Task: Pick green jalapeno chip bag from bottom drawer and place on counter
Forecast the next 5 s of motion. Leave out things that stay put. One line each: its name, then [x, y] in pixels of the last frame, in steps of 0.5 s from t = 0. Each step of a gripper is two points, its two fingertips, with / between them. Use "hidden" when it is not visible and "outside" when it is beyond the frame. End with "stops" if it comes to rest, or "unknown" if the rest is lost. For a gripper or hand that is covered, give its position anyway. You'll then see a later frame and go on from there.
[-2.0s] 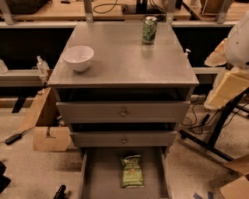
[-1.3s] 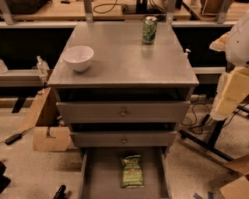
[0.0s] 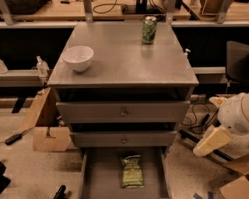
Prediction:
robot gripper: [196, 153]/[210, 99] [188, 158]/[209, 111] [184, 160]/[205, 115] [179, 165]/[199, 123] [170, 175]/[190, 141] [161, 183]/[182, 153] [154, 183]/[173, 154] [147, 183]/[165, 156] [140, 183]/[157, 157] [131, 183]/[148, 159] [123, 183]/[139, 160]

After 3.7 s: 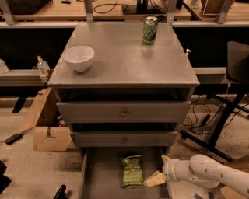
green jalapeno chip bag: [132, 171] [132, 171] [132, 171] [132, 171] [132, 171] [132, 172] [131, 173] [131, 173] [131, 173] [131, 171] [137, 163]
robot gripper: [145, 183]/[162, 156] [137, 183]/[154, 158] [129, 183]/[145, 159] [123, 182]/[139, 160] [123, 181]/[138, 160] [123, 180]/[137, 161] [124, 179]/[134, 164] [125, 176]/[132, 168] [126, 175]/[131, 170] [126, 173]/[131, 168] [132, 165]/[137, 159]

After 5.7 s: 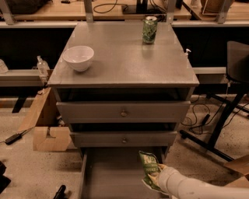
green jalapeno chip bag: [153, 173] [159, 181] [165, 182] [169, 158] [172, 134] [173, 110] [167, 85] [154, 56] [149, 47] stops
robot gripper: [148, 175]/[156, 166] [155, 185]/[164, 174] [160, 186]/[171, 175] [163, 162]/[175, 151] [167, 138]/[178, 126] [167, 114]/[178, 101] [161, 88]/[171, 73] [149, 61]/[159, 45] [145, 51]/[154, 37] stops

